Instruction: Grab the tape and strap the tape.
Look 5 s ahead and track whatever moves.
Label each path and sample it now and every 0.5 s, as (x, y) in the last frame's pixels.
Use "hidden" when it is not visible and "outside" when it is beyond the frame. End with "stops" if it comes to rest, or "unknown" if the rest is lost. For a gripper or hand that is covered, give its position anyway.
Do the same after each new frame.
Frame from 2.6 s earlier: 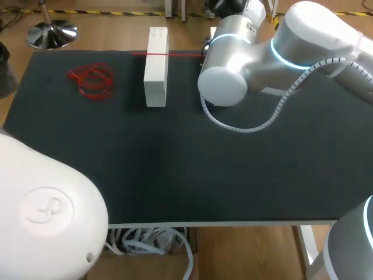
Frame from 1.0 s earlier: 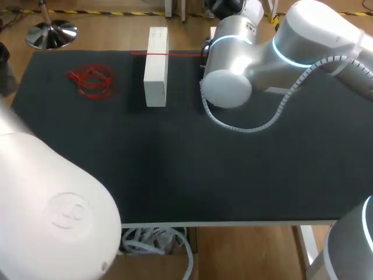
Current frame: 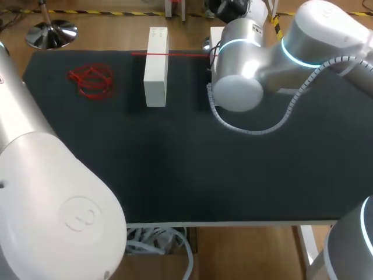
red cable tie: (176, 0) (180, 0) (186, 0) (191, 0) (192, 0) stops

